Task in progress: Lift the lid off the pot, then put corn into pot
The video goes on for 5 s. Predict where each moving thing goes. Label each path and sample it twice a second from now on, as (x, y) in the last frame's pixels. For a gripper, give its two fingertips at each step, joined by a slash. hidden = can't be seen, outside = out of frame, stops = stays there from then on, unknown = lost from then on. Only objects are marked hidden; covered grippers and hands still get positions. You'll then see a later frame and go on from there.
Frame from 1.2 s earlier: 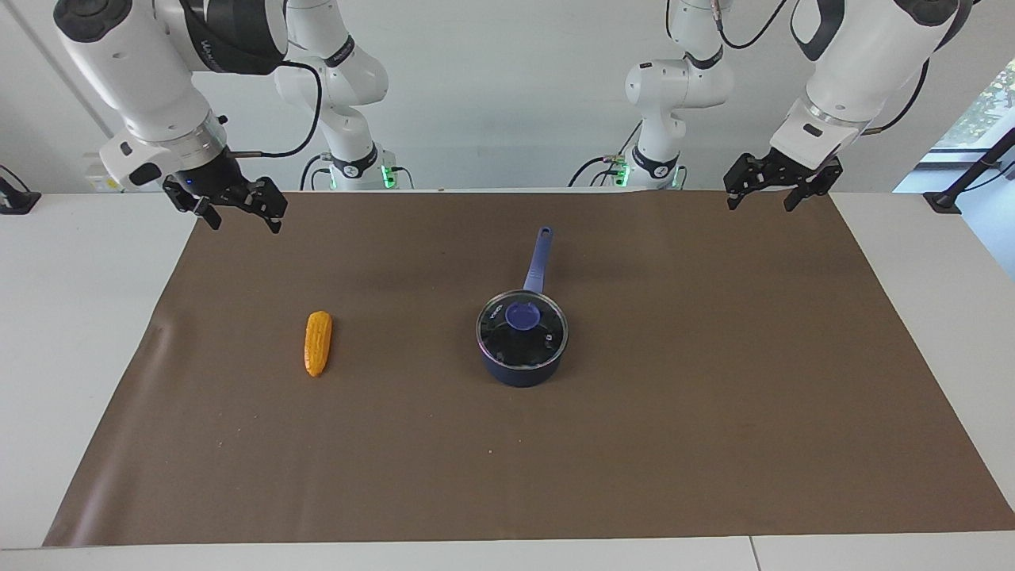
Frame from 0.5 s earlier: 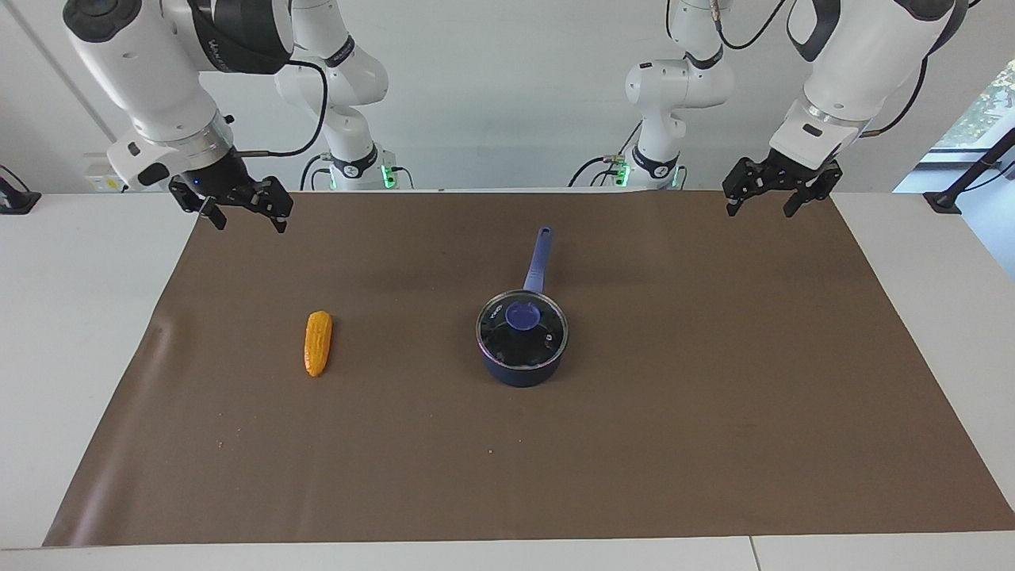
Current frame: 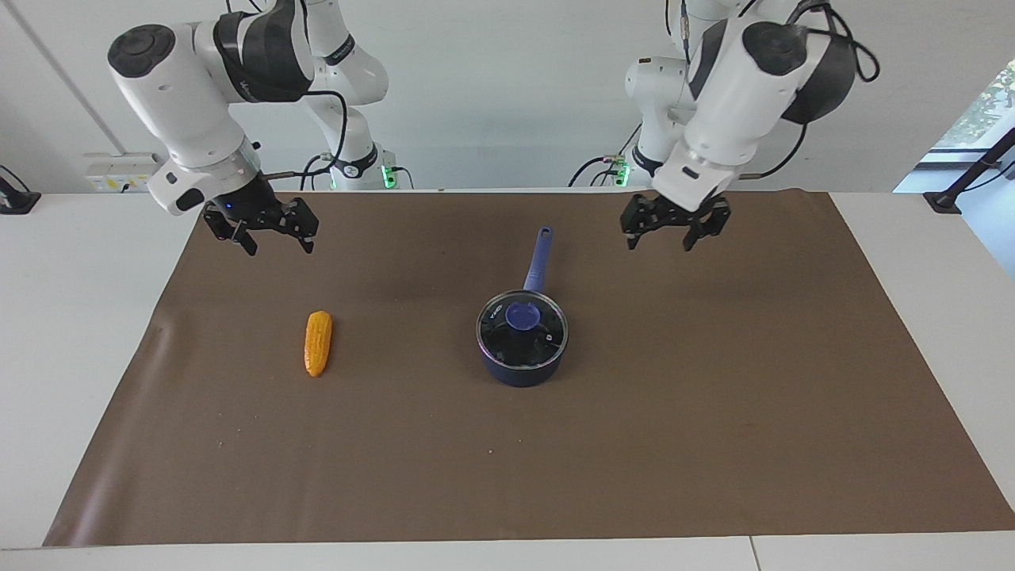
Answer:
yellow corn cob: (317, 343) (317, 343) (317, 343) (318, 343) (333, 334) (357, 327) (366, 328) (391, 327) (465, 329) (517, 336) (523, 339)
glass lid with blue knob: (522, 328) (522, 328) (522, 328) (522, 328) (522, 328) (522, 328) (523, 327) (563, 317) (663, 315) (745, 324) (765, 327)
robot's left gripper: (565, 278)/(616, 279) (500, 300)/(549, 305) (500, 314)/(548, 319) (502, 319)/(549, 323) (503, 319)/(550, 324) (506, 323)/(539, 326) (506, 322)/(540, 325) (532, 302)/(568, 303) (671, 311)/(708, 310) (772, 327)/(803, 325) (758, 325)/(788, 323)
robot's right gripper: (271, 275)/(320, 274) (299, 317)/(341, 317) (307, 327)/(344, 328) (317, 328)/(336, 328) (329, 311)/(349, 311) (352, 303)/(374, 303) (360, 307)/(383, 306) (367, 308)/(390, 307) (467, 309)/(488, 309) (517, 326)/(537, 326) (514, 326)/(534, 326)

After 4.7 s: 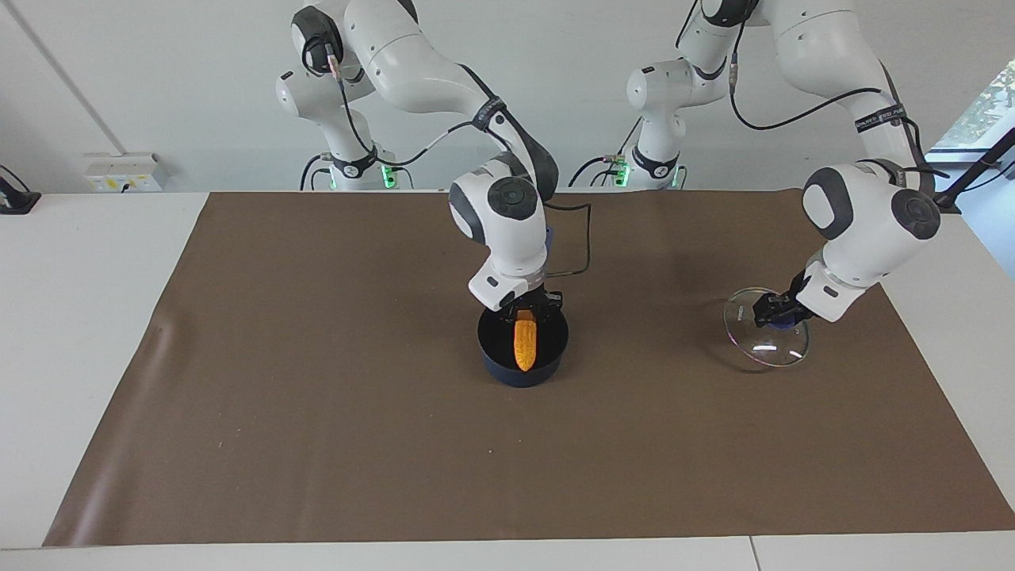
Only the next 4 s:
robot's left gripper: (762, 325)/(792, 324) (756, 328)/(786, 328) (750, 331)/(780, 332) (748, 332)/(778, 333) (744, 330)/(787, 331) (761, 314)/(809, 316) (771, 243)/(824, 242) (752, 231)/(804, 230) (759, 215)/(812, 214)
robot's right gripper: (516, 328)/(536, 328) (513, 324)/(533, 325) (503, 324)/(536, 326) (444, 329)/(494, 331) (289, 286)/(350, 287) (215, 250)/(275, 252) (220, 240)/(279, 242) (219, 234)/(278, 236) (208, 234)/(266, 237)

